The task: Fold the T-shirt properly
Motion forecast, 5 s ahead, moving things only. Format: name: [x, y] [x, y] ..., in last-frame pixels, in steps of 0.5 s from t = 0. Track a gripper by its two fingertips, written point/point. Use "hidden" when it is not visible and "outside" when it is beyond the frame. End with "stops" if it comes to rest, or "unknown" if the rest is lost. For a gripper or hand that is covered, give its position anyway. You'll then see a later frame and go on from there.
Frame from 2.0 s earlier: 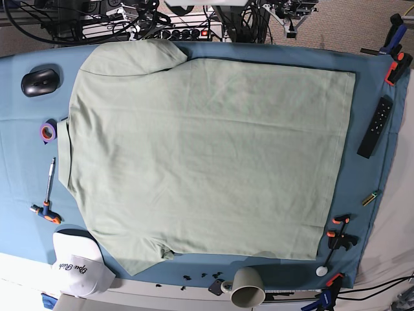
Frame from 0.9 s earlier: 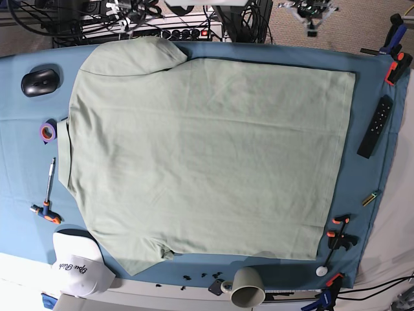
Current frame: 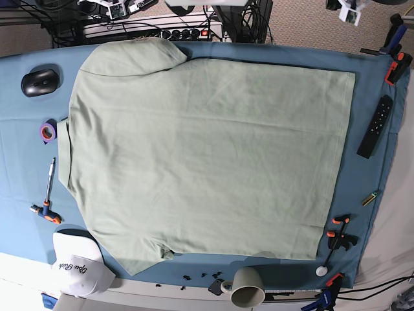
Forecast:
robot's left gripper: [330, 12]/[329, 11] [316, 13]/[314, 12] [319, 36]/[318, 35] [321, 35]/[320, 34] [321, 36]/[320, 35] [321, 37]/[320, 36] [322, 40]/[320, 39] [322, 40]/[320, 39] [322, 40]/[320, 39] [322, 40]/[320, 39] [353, 88]/[337, 82]
robot's right gripper: [123, 10]/[122, 10] [98, 51]/[97, 51] [74, 58]/[74, 58] [92, 57]/[92, 57] [99, 53]/[92, 49] [80, 53]/[75, 48] [84, 60]/[79, 55] [87, 58]/[84, 53] [95, 59]/[92, 54] [117, 64]/[113, 60] [118, 57]/[117, 57]

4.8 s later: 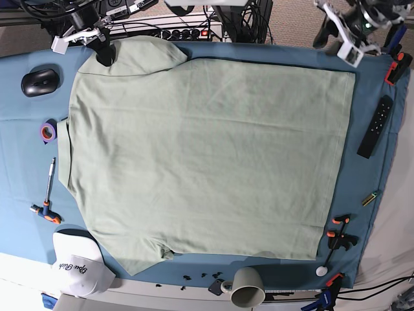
light green T-shirt: [199, 154] [199, 154] [199, 154] [199, 154] [199, 154] [199, 154] [199, 152] [197, 144] [196, 136] [197, 131] [195, 123]
robot's left gripper: [330, 59]/[318, 51] [376, 98]/[362, 97] [359, 87]/[347, 86] [352, 87]/[342, 85] [346, 83]/[345, 83] [346, 83]/[345, 83] [343, 77]/[342, 77] [339, 63]/[338, 63] [334, 46]/[333, 46] [345, 47]/[344, 46] [344, 38]/[343, 38]
robot's right gripper: [118, 58]/[117, 57] [118, 57]/[117, 57] [118, 57]/[117, 57] [118, 57]/[118, 57] [118, 57]/[117, 57] [117, 58]/[117, 58] [120, 48]/[120, 48] [117, 34]/[116, 34] [107, 28]/[107, 28] [106, 21]/[106, 21] [96, 18]/[95, 18]

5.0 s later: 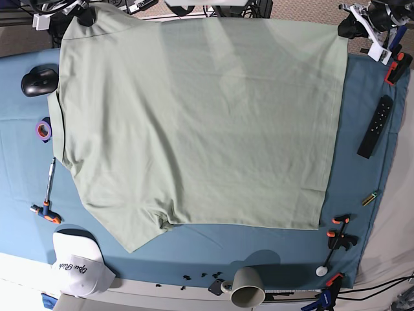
light green T-shirt: [195, 122] [194, 118] [193, 118] [193, 124] [192, 133] [191, 143] [191, 148] [191, 148] [191, 149] stops
robot's left gripper: [344, 38]/[343, 38] [340, 28]/[339, 27] [336, 28]/[335, 27] [336, 62]/[335, 61] [327, 95]/[325, 94] [338, 108]/[336, 107] [342, 119]/[341, 119] [343, 120]/[341, 119] [344, 129]/[342, 128] [346, 133]/[345, 133] [355, 135]/[337, 130]
robot's right gripper: [96, 17]/[95, 17] [96, 10]/[95, 10] [97, 13]/[97, 13] [90, 57]/[89, 57] [108, 91]/[107, 91] [97, 110]/[96, 110] [101, 116]/[101, 116] [110, 114]/[110, 113] [100, 114]/[100, 114] [94, 125]/[93, 125] [95, 122]/[82, 120]

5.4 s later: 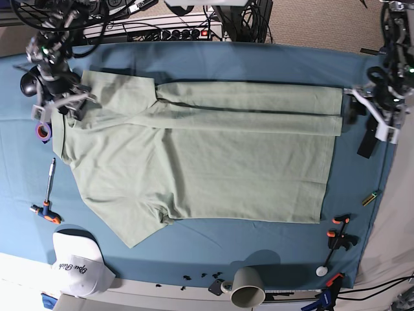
robot's left gripper: [371, 131]/[352, 127] outside/[397, 132] outside/[397, 131] outside/[397, 131] outside/[397, 131] outside/[397, 131] outside/[397, 131] outside/[396, 130] [410, 124]/[392, 121] stops
robot's right gripper: [86, 112]/[73, 107] [91, 72]/[80, 67] [104, 74]/[100, 71] [105, 101]/[104, 101] [135, 143]/[134, 143] [121, 149]/[115, 149] [124, 146]/[112, 143] [124, 109]/[110, 110] [73, 70]/[65, 64] [76, 82]/[73, 76] [83, 82]/[79, 77]

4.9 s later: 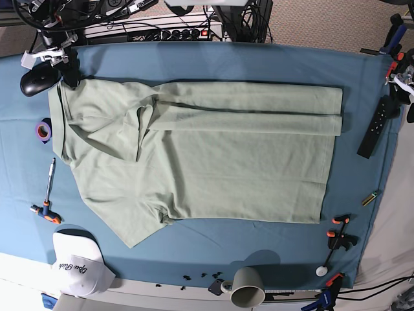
light green T-shirt: [191, 154] [191, 154] [191, 154] [191, 154] [191, 154] [191, 154] [191, 154] [192, 153] [200, 151] [210, 147] [211, 145]
robot's left gripper: [410, 124]/[392, 121] [410, 124]/[392, 121] [412, 113]/[396, 114] [384, 104]/[370, 105] [357, 107]/[343, 106] [349, 104]/[335, 103] [342, 100]/[328, 100] [334, 96]/[333, 96] [344, 95]/[343, 95] [358, 88]/[357, 88] [358, 85]/[357, 85]
robot's right gripper: [82, 82]/[79, 77] [77, 91]/[72, 85] [76, 87]/[75, 87] [89, 90]/[89, 90] [90, 90]/[89, 90] [90, 90]/[89, 90] [90, 90]/[89, 90] [90, 90]/[89, 90] [91, 89]/[91, 89] [98, 82]/[97, 82] [98, 70]/[98, 70]

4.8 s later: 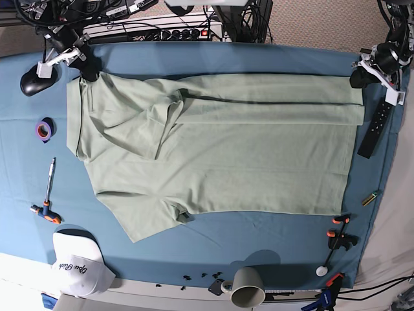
light green T-shirt: [211, 146] [210, 144] [210, 139] [211, 135] [211, 132] stops
robot's left gripper: [358, 88]/[357, 88] [359, 83]/[358, 83] [363, 80]/[362, 80] [363, 76]/[362, 76] [365, 75]/[359, 75] [388, 85]/[376, 84] [393, 127]/[381, 124] [397, 138]/[384, 135] stops
robot's right gripper: [100, 74]/[100, 74] [95, 68]/[94, 68] [94, 61]/[93, 61] [85, 54]/[84, 54] [85, 54]/[83, 54] [72, 59]/[62, 56] [53, 116]/[38, 116] [98, 193]/[84, 190] [116, 212]/[107, 204] [126, 203]/[115, 196] [134, 194]/[121, 192]

